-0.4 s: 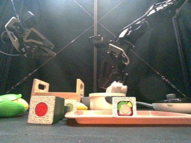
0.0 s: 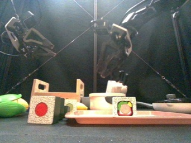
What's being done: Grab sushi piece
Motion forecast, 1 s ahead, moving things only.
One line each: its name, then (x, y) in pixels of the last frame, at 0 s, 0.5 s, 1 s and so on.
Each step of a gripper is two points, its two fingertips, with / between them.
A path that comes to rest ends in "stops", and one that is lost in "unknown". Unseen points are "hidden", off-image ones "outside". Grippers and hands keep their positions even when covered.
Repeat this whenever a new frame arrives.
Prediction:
left gripper: (56, 55)/(54, 46) (53, 59)/(52, 50) (53, 59)/(51, 51)
right gripper: (103, 77)/(98, 72) (117, 91)/(115, 90) (126, 102)/(121, 100)

